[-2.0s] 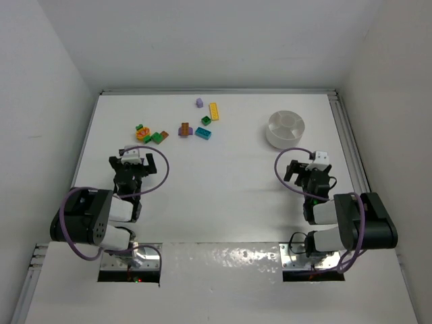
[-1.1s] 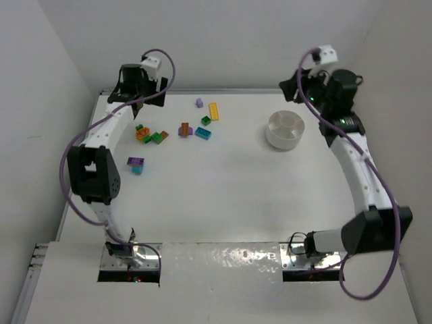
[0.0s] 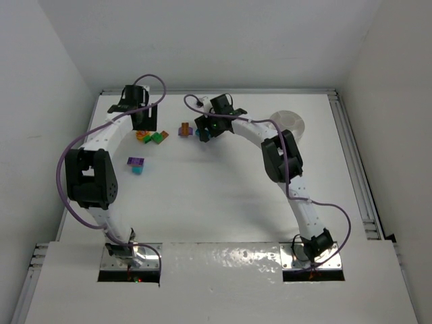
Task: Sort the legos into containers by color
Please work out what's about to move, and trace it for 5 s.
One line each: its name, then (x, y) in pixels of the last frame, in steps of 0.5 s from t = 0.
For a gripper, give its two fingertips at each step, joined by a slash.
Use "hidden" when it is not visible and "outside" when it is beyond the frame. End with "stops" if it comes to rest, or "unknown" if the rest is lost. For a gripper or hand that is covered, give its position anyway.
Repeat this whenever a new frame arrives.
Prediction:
long teal brick: (203, 133) (218, 124) (243, 110) hidden hidden hidden hidden hidden hidden hidden hidden
robot's left gripper: (130, 127)/(150, 128) (129, 126)/(147, 128) (136, 120)/(152, 122) (137, 118)/(153, 120) (137, 117)/(153, 118) (136, 117)/(152, 119) (135, 117)/(151, 119) (134, 117)/(150, 119) (127, 141)/(146, 153) (132, 146)/(136, 162) (134, 159)/(134, 167)
robot's right gripper: (201, 139)/(213, 132) (204, 141)/(208, 138) (222, 120)/(227, 117) (274, 129)/(281, 126) (284, 136)/(289, 132) (283, 131)/(289, 127) (282, 132)/(289, 126) (280, 129)/(290, 121) (256, 122)/(272, 111) (243, 134)/(258, 121) (243, 137)/(259, 125)

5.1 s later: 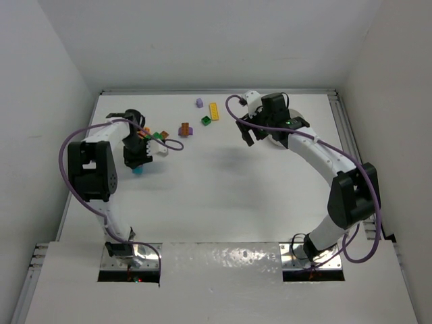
small teal brick: (137, 169) (152, 130) (166, 107) (179, 108) (192, 110) (212, 113) (248, 119) hidden (280, 130) stops
dark purple brick: (136, 162) (148, 126) (156, 103) hidden hidden hidden (184, 97) stops
robot's left gripper: (134, 161)/(134, 168) (137, 158)/(139, 164) (175, 103)/(180, 106) (194, 108)/(198, 110) (195, 113)/(198, 114) (193, 113)/(197, 115) (183, 103)/(187, 105) (182, 103)/(186, 104) stops
robot's right gripper: (243, 137)/(259, 125) (243, 135)/(259, 124) (211, 125)/(223, 112) (202, 120)/(213, 103) (199, 116)/(205, 105) (207, 119)/(212, 112) (254, 117)/(261, 116) (278, 120)/(285, 123) (280, 127)/(286, 131) stops

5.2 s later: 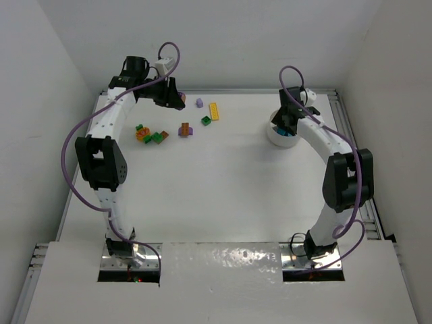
dark purple brick: (181, 98) (181, 98) (180, 97) (180, 97) (177, 96) (176, 95) (176, 95) (176, 95) (180, 102) (188, 110) (191, 110)
robot's left gripper: (180, 104)/(184, 105) (180, 104)/(184, 105) (179, 103)/(183, 104) (179, 103)/(183, 104) (176, 102)/(180, 103) (175, 100)/(180, 102) (175, 100)/(179, 102) (175, 100)/(180, 101) (178, 107)/(182, 111) (187, 114)/(190, 119) (188, 113)/(191, 118)
robot's right gripper: (279, 123)/(288, 128) (281, 124)/(291, 130) (282, 126)/(289, 129) (282, 121)/(289, 120) (283, 131)/(287, 126) (284, 129)/(287, 124) (284, 131)/(287, 125) (279, 131)/(288, 114) (231, 87)/(245, 85) (188, 102)/(199, 103) (185, 104)/(194, 104)

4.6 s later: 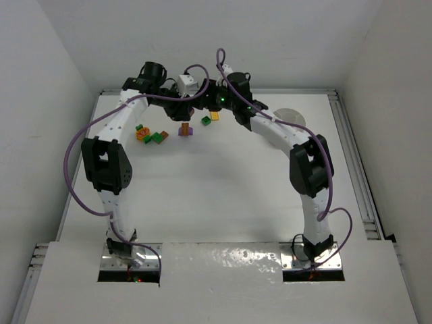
dark purple brick: (190, 111) (191, 110) hidden (262, 93) (286, 108) (287, 115) (287, 118) (287, 119) hidden hidden (298, 126)
robot's left gripper: (187, 114)/(190, 119) (188, 113)/(191, 118) (184, 106)/(195, 121) (175, 103)/(190, 114) (168, 104)/(186, 113) (167, 105)/(185, 114) (167, 111)/(185, 119) stops
robot's right gripper: (188, 102)/(198, 103) (186, 105)/(193, 106) (190, 109)/(192, 109) (258, 86)/(261, 87) (290, 98)/(294, 98) (288, 107)/(292, 107) (287, 110)/(291, 110) (288, 111)/(291, 110) (300, 102)/(304, 102) (306, 109)/(310, 109) (298, 114)/(310, 115)

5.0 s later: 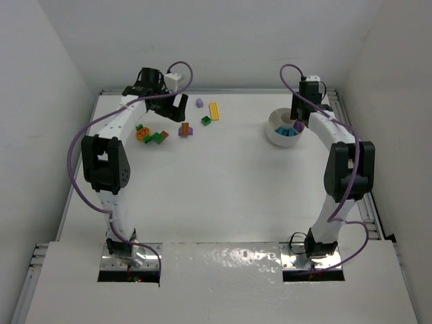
rounded purple brick: (186, 132) (186, 132) (186, 132) (192, 126) (197, 120) (205, 109) (209, 110) (215, 114) (233, 122) hidden hidden
long brown plate: (185, 129) (185, 129) (185, 129) (189, 123) (194, 117) (201, 107) (205, 107) (204, 107) (198, 103) (196, 102) (194, 104)
robot's left gripper: (166, 111)/(184, 119) (172, 116)/(188, 121) (181, 128)/(191, 131) (182, 128)/(187, 129) (195, 112)/(199, 114) (205, 104)/(209, 105) (205, 104)/(209, 106) (205, 106)/(209, 108) (200, 103)/(204, 105) (196, 99)/(200, 101) (194, 102)/(199, 104)
robot's right gripper: (298, 115)/(310, 115) (296, 105)/(309, 106) (285, 103)/(298, 102) (284, 105)/(298, 104) (237, 116)/(247, 107) (214, 113)/(221, 102) (209, 113)/(216, 103) (207, 114)/(210, 109) (226, 126)/(230, 120) (279, 93)/(286, 91) (300, 106)/(308, 107)

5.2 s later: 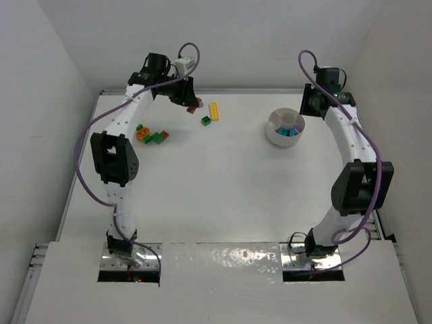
long brown plate: (194, 106) (193, 106) (192, 107) (191, 107) (190, 107) (190, 107) (191, 108) (203, 111) (205, 109) (208, 114) (211, 119)
robot's left gripper: (194, 103)/(198, 105) (193, 103)/(197, 104) (193, 102)/(197, 104) (190, 104)/(195, 106) (190, 104)/(195, 106) (190, 104)/(195, 106) (192, 104)/(196, 107) (204, 107)/(207, 112) (206, 105)/(209, 109) (206, 106)/(209, 110) (202, 101)/(214, 115)
robot's right gripper: (304, 112)/(311, 112) (302, 127)/(309, 128) (298, 124)/(306, 124) (300, 116)/(307, 115) (298, 122)/(305, 120) (294, 125)/(307, 122) (280, 96)/(292, 96) (213, 96)/(220, 98) (204, 98)/(210, 100) (205, 105)/(210, 106) (211, 112)/(213, 113)

